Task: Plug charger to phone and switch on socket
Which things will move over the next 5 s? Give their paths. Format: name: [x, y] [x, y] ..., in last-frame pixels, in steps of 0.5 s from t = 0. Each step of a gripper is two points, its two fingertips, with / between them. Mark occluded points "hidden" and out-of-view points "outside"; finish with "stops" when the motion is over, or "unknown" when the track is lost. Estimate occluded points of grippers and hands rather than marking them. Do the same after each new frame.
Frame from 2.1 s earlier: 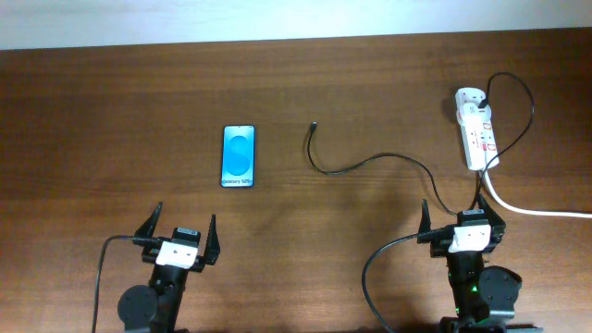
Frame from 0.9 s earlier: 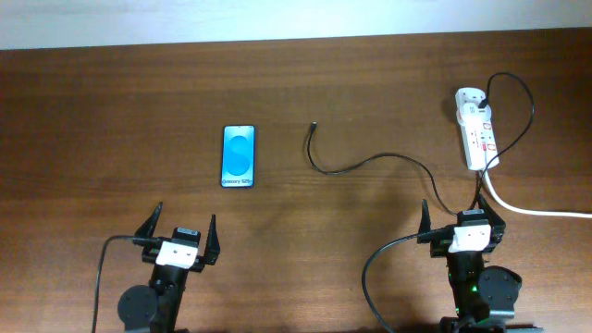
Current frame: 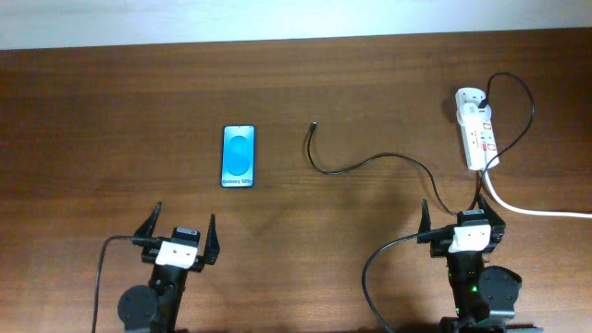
blue-screen smartphone: [238, 156] [238, 156] [238, 156] [238, 156] [238, 156] [238, 156] [244, 149] [251, 139] [257, 127] [261, 124] [266, 128]
robot's left gripper: [161, 206]/[211, 216] [155, 196]/[206, 206] [174, 140]/[218, 149] [211, 127]/[253, 125] [220, 140]/[260, 137] [220, 155]/[258, 152] [227, 155]/[256, 151] [242, 139]/[265, 122] [254, 132]/[270, 108] [248, 133]/[260, 104] [258, 142]/[265, 108]
robot's right gripper: [425, 197]/[476, 193] [425, 197]/[476, 193] [425, 197]/[476, 193] [425, 197]/[476, 193] [425, 197]/[475, 193] [425, 197]/[476, 193] [425, 197]/[476, 193] [425, 197]/[476, 193] [427, 192]/[478, 189] [403, 189]/[448, 175] [396, 188]/[435, 181]

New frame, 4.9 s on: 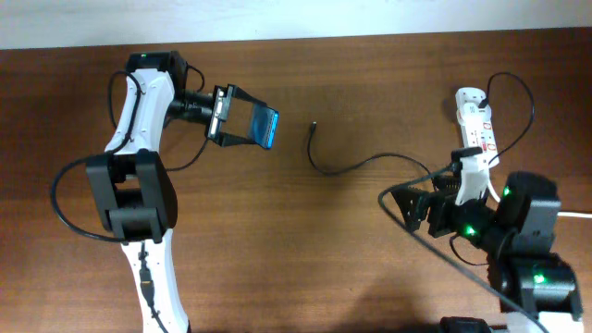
blue-screen smartphone: [263, 125] [275, 136] [314, 142] [320, 146] [321, 146] [360, 126] [378, 84] [347, 66] [336, 63] [321, 63] [284, 66]
robot's left gripper: [257, 139]/[265, 105] [266, 151]/[278, 119] [304, 154]/[319, 124] [315, 159]/[330, 130] [315, 160]/[331, 130] [320, 132]/[341, 95] [322, 69]/[325, 44] [321, 62]/[327, 34] [342, 57]/[347, 38] [342, 47]/[342, 46] [329, 40]/[329, 39]
robot's right gripper: [394, 191]/[433, 181] [387, 170]/[422, 173] [337, 148]/[359, 159] [320, 145]/[328, 149] [324, 149]/[325, 149] [358, 128]/[358, 128] [382, 80]/[382, 80] [337, 69]/[337, 69] [328, 65]/[328, 65] [328, 59]/[328, 59] [323, 42]/[317, 79]

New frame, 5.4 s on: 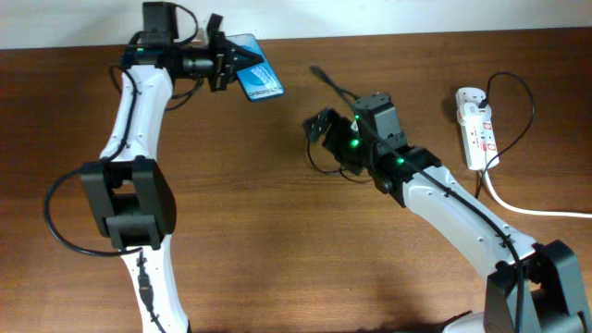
blue-screen smartphone: [254, 68] [233, 84] [228, 88] [228, 88] [228, 90] [231, 89] [249, 85] [250, 87] [256, 90] [257, 90] [264, 95]
black charger cable plug: [313, 128] [313, 128] [313, 128] [313, 128] [311, 130] [302, 132] [269, 149] [266, 140] [265, 138] [265, 136] [271, 141]
robot's left gripper: [260, 61]/[261, 61] [235, 80]/[236, 80] [237, 81]/[237, 81] [237, 82]/[237, 81] [236, 83]/[236, 82] [242, 81]/[243, 81] [262, 77]/[261, 77] [262, 79]/[262, 78] [269, 82]/[269, 81] [271, 83]/[271, 83] [279, 85]/[279, 85]
robot's right gripper: [304, 124]/[334, 148] [325, 121]/[348, 126] [299, 121]/[310, 124] [302, 128]/[312, 131] [303, 131]/[304, 131] [308, 146]/[308, 146] [270, 163]/[270, 163] [266, 152]/[267, 152] [266, 151]/[267, 151] [266, 148]/[266, 148] [268, 134]/[280, 136]

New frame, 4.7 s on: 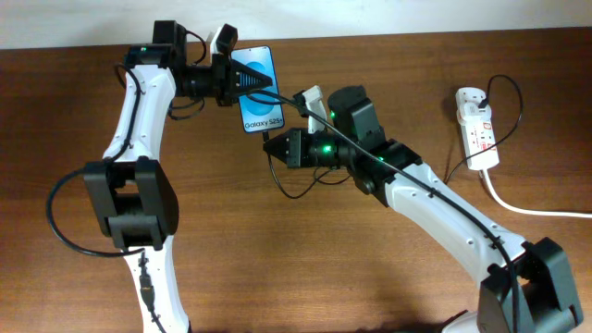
blue-screen smartphone: [257, 90] [268, 98] [282, 118] [281, 138] [271, 144] [265, 148] stops
black charger cable plug: [265, 136] [275, 144] [283, 164] [282, 176] [273, 180] [268, 183] stops
robot's left gripper: [272, 83]/[272, 82] [281, 91]/[281, 91] [293, 117]/[294, 116] [290, 135]/[291, 134] [279, 141]/[282, 140] [263, 148]/[278, 145] [254, 148]/[270, 146] [192, 93]/[235, 88] [157, 74]/[207, 66] stops
robot's right gripper: [265, 145]/[265, 145] [277, 129]/[294, 133] [338, 147]/[362, 156] [348, 159]/[374, 167] [350, 158]/[376, 166] [350, 158]/[377, 166] [351, 159]/[377, 167] [369, 134]/[399, 138] [405, 145]/[452, 146] [542, 135]/[588, 170] [570, 103]/outside

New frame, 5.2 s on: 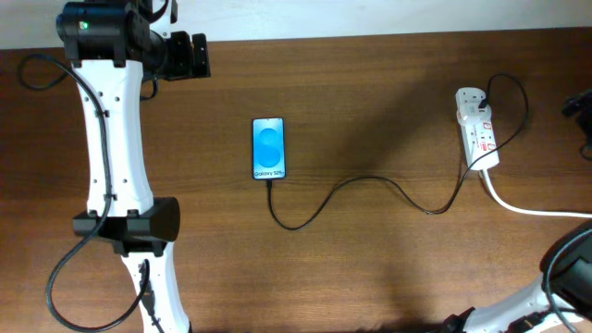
robot's right gripper: [556, 93]/[584, 126] [501, 116]/[532, 141] [488, 112]/[523, 133] [486, 116]/[522, 136] [485, 116]/[520, 136] [482, 115]/[519, 133] [481, 116]/[518, 134] [480, 118]/[517, 135] [518, 106]/[554, 131] [511, 60]/[562, 80] [496, 89]/[554, 103]

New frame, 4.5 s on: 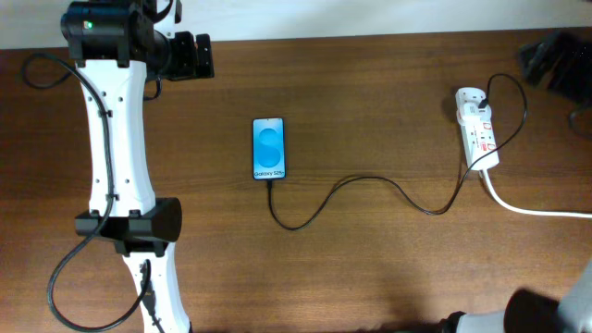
robot's left gripper: [160, 74]/[210, 66] [160, 74]/[210, 66] [160, 74]/[210, 66] [160, 74]/[210, 66] [160, 74]/[210, 66] [160, 74]/[210, 66] [146, 75]/[198, 70] [125, 110]/[182, 106] [147, 184]/[202, 191] [157, 208]/[207, 215] [157, 208]/[207, 215]
robot's right gripper: [511, 60]/[562, 80] [496, 89]/[554, 103] [477, 93]/[538, 95] [431, 149]/[492, 123] [407, 201]/[459, 182] [399, 208]/[446, 188] stops

